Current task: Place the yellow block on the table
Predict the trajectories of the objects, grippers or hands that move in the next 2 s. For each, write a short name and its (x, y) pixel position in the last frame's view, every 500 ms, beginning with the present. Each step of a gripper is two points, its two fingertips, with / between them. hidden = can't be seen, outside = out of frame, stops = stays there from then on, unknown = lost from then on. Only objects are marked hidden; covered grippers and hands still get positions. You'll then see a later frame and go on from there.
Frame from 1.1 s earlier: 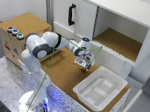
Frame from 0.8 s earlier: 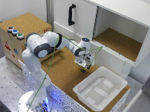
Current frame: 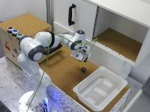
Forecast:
yellow block: (80, 60) (73, 58) (70, 60) (70, 62) (71, 63)
gripper: (82, 58)/(80, 57) (75, 56)/(72, 55) (72, 59)/(70, 57) (73, 60)/(71, 58) (75, 59)/(70, 56)

